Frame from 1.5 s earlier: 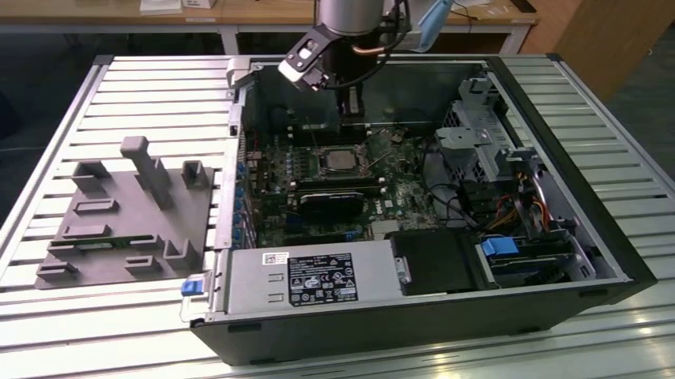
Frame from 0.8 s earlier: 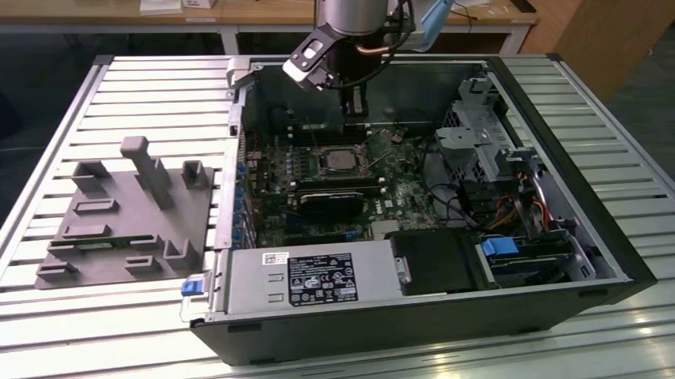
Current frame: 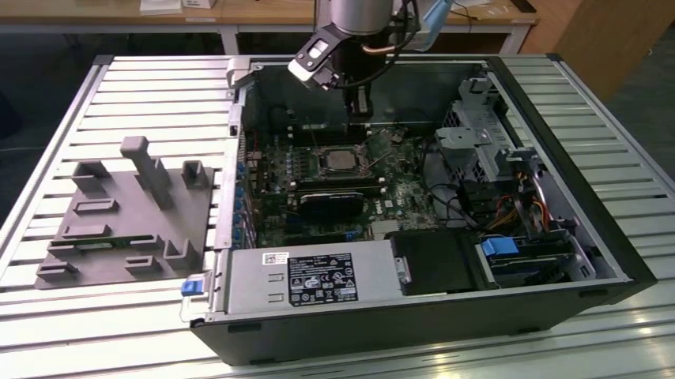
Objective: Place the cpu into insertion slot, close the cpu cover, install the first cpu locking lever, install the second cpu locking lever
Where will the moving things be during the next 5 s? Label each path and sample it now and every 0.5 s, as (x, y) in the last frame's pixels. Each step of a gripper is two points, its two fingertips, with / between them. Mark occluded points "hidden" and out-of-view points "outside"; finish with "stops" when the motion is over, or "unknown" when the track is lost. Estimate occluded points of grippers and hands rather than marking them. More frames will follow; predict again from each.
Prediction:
gripper: (354, 138)/(354, 138) (358, 137)/(358, 137) (363, 137)/(363, 137) (366, 136)/(366, 136) (371, 136)/(371, 136) (377, 135)/(377, 135) (384, 135)/(384, 135) (390, 134)/(390, 134) (395, 133)/(395, 133) stops

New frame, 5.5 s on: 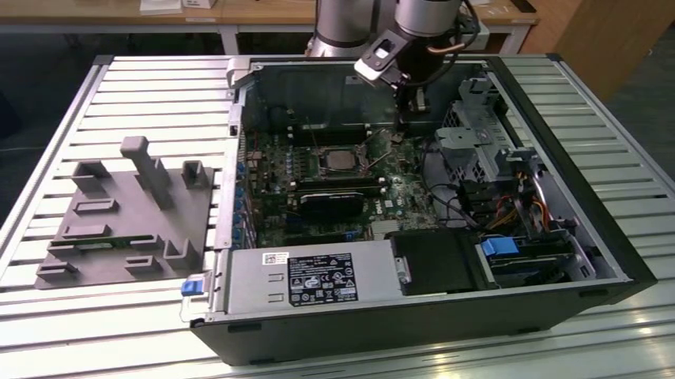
metal CPU socket cover: (376, 148) (376, 148) (376, 148) (376, 148) (376, 148) (375, 148) (372, 147) (370, 147) (368, 146) (366, 145) (361, 145)
gripper: (400, 135)/(400, 135) (400, 138)/(400, 138) (400, 141)/(400, 141) (399, 144)/(399, 144) (399, 146)/(399, 146) (399, 146)/(399, 146) (393, 147)/(393, 147) (387, 147)/(387, 147) (385, 147)/(385, 147) (377, 148)/(377, 148) (372, 148)/(372, 148)

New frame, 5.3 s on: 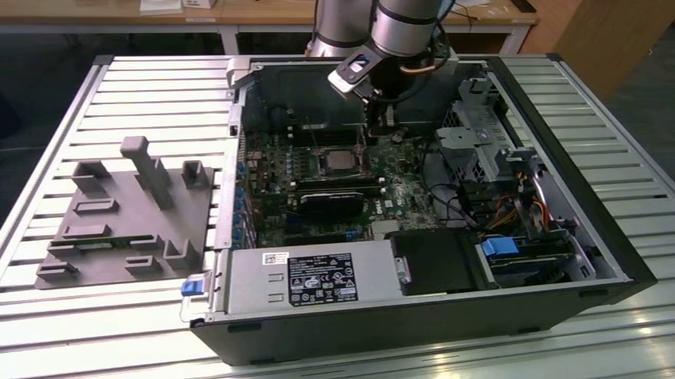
metal CPU socket cover: (360, 145) (348, 154) (341, 159) stops
gripper: (369, 148)/(369, 148) (367, 149)/(367, 148) (366, 149)/(366, 149) (366, 149)/(366, 149) (365, 150)/(365, 150) (362, 152)/(362, 151) (355, 153)/(355, 153) (348, 153)/(348, 153) stops

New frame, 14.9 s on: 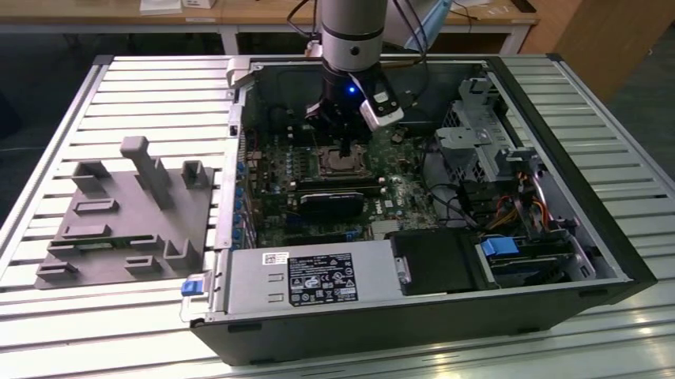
gripper: (346, 157)/(346, 157) (346, 157)/(346, 157) (346, 154)/(346, 154) (347, 150)/(346, 150) (346, 150)/(346, 150) (339, 150)/(339, 150) (331, 151)/(331, 151) (324, 151)/(324, 151) (317, 151)/(316, 151) (312, 148)/(312, 148) (308, 146)/(308, 146)

